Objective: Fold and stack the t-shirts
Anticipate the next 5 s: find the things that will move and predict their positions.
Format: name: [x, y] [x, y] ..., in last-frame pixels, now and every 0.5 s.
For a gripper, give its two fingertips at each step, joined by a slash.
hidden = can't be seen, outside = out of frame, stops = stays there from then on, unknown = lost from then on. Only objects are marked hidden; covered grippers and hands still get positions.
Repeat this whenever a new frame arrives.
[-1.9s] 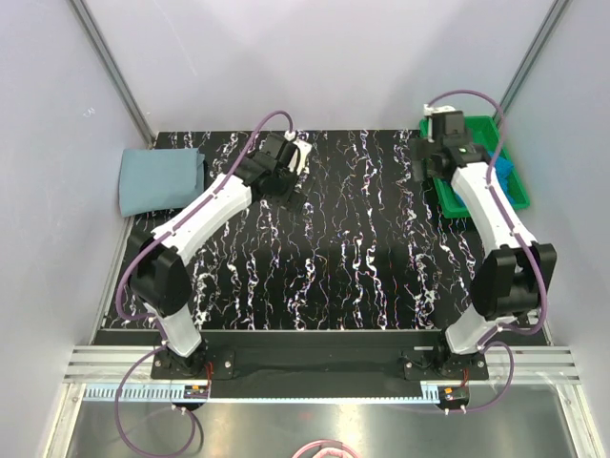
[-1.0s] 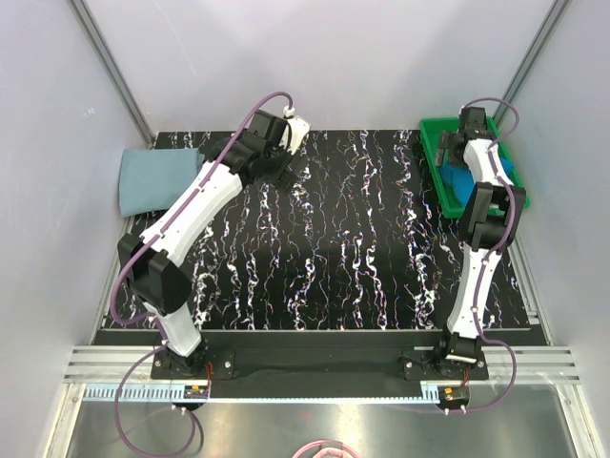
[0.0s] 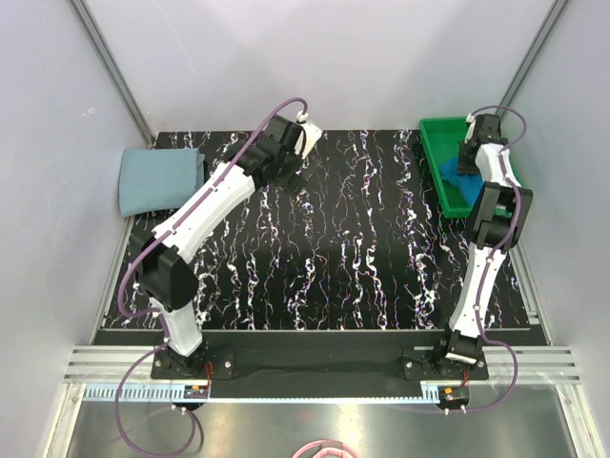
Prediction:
teal t-shirt: [478, 180] [412, 199] [346, 217] [350, 225] stops
robot's left gripper: [267, 164]/[294, 185] [203, 145]/[236, 155] [199, 146]/[232, 155] [202, 152]/[235, 161] [201, 156]/[233, 165] [198, 155]/[231, 163] [193, 148]/[227, 157] stops
robot's right gripper: [462, 174]/[462, 174] [383, 121]/[383, 121] [356, 149]/[376, 144] [336, 182]/[351, 169] [334, 267]/[336, 250] [296, 261]/[300, 245] [298, 247]/[299, 244] [305, 250]/[308, 241] [307, 260]/[311, 250] [313, 261]/[313, 260] [311, 261]/[313, 257]

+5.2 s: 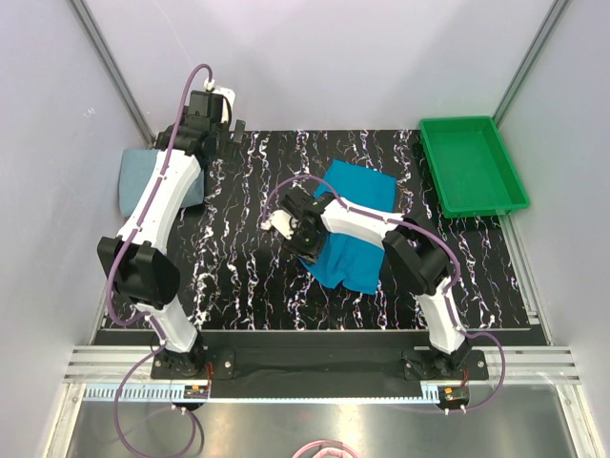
teal t-shirt: [352, 227] [346, 228] [330, 223] [307, 211] [322, 218] [325, 222] stops
robot's left gripper: [193, 146]/[228, 154] [193, 146]/[228, 154] [179, 147]/[214, 153] [178, 147]/[213, 153] [187, 151]/[221, 157] [188, 157]/[222, 164] [181, 161]/[216, 168] stops
robot's right gripper: [309, 264]/[313, 254] [305, 255]/[305, 255] [289, 216]/[289, 216] [356, 171]/[356, 171] [366, 240]/[368, 238] [340, 220]/[344, 215] [328, 209]/[333, 204] [333, 207]/[338, 203] [332, 213]/[332, 213] [320, 175]/[328, 168] [330, 221]/[340, 214]

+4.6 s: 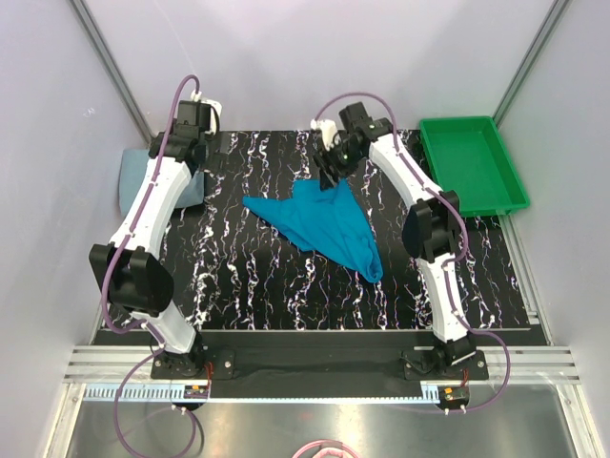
teal t-shirt: [327, 224] [327, 224] [327, 224] [311, 227] [300, 233] [312, 244] stops
robot's left gripper: [179, 159]/[214, 166] [178, 159]/[213, 166] [189, 160]/[221, 164] [199, 153]/[230, 154] [201, 153]/[232, 153] [271, 195]/[292, 199] [284, 197]/[300, 199] [281, 197]/[296, 199] [276, 198]/[290, 200] [278, 196]/[290, 198] [276, 189]/[287, 191]
robot's right gripper: [322, 190]/[333, 181] [332, 219]/[338, 215] [331, 211]/[331, 211] [275, 184]/[275, 184] [360, 232]/[360, 232] [364, 234]/[364, 234] [367, 237]/[367, 237] [367, 237]/[367, 237] [366, 236]/[366, 236] stops

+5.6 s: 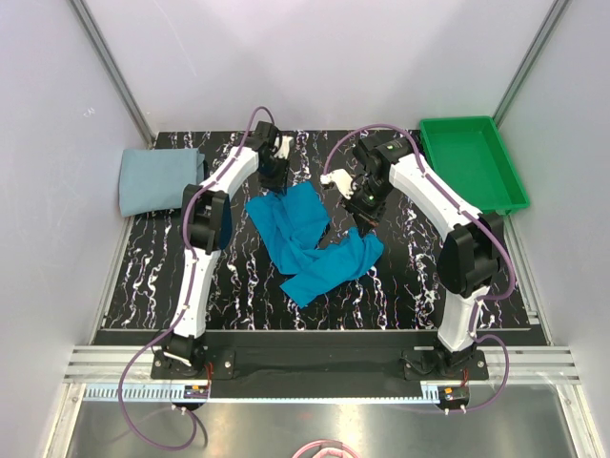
teal t-shirt: [312, 244] [316, 231] [322, 210] [328, 194] [326, 202] stops
robot's left gripper: [281, 193]/[286, 194] [277, 184]/[277, 184] [227, 125]/[227, 125] [248, 199]/[248, 199] [242, 192]/[258, 195] [235, 242]/[249, 246] [237, 237]/[252, 243] [246, 237]/[247, 238] [245, 239]/[246, 240] [244, 242]/[245, 243] [249, 243]/[250, 243]
robot's right gripper: [361, 236]/[361, 236] [364, 227]/[364, 227] [402, 164]/[402, 164] [388, 210]/[389, 209] [383, 186]/[392, 181] [377, 184]/[386, 180] [376, 185]/[385, 181] [376, 186]/[385, 183] [371, 191]/[381, 189] [366, 163]/[383, 157] [360, 168]/[376, 164]

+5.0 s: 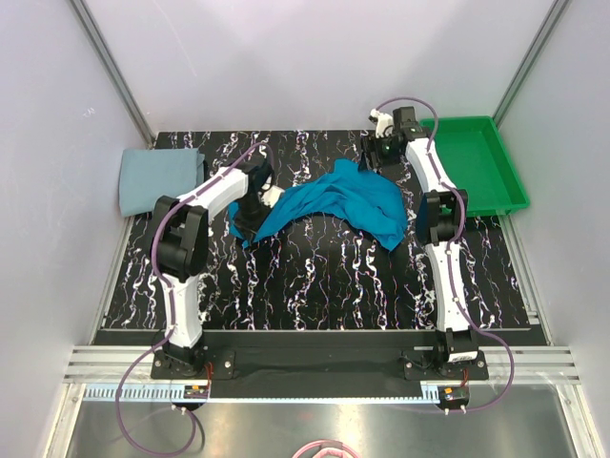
teal t-shirt: [328, 201] [328, 201] [324, 189] [311, 159] [328, 173] [335, 190] stops
robot's left gripper: [250, 243]/[251, 243] [250, 243]/[251, 243] [239, 202]/[240, 203] [222, 144]/[223, 145] [227, 191]/[233, 194] [232, 219]/[243, 234] [249, 206]/[258, 217] [255, 209]/[263, 220] [261, 219]/[270, 230] [263, 223]/[270, 232] [258, 220]/[263, 225]
robot's right gripper: [359, 170]/[375, 166] [364, 172]/[364, 172] [375, 151]/[375, 151] [396, 99]/[396, 99] [398, 134]/[398, 134] [394, 141]/[394, 141] stops

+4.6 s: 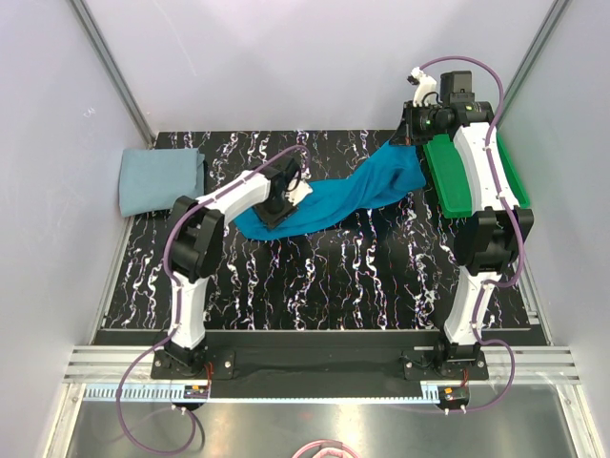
teal t-shirt: [336, 195] [336, 195] [336, 195] [331, 200] [326, 205] [321, 210] [318, 210] [318, 210] [318, 210] [314, 208] [310, 206]
robot's left gripper: [263, 221]/[270, 230] [258, 221]/[261, 224] [258, 224]/[258, 224] [250, 202]/[250, 202] [247, 193]/[247, 193] [241, 192]/[241, 192] [226, 196]/[226, 196] [227, 197]/[227, 197] [227, 198]/[227, 198] [231, 198]/[231, 198] [230, 193]/[230, 193]
robot's right gripper: [391, 143]/[391, 143] [391, 143]/[391, 143] [391, 142]/[391, 142] [382, 178]/[382, 178] [365, 213]/[374, 213] [388, 231]/[395, 226] [382, 213]/[389, 207] [366, 214]/[371, 210] [365, 225]/[370, 222] [369, 231]/[370, 230] [342, 201]/[342, 201]

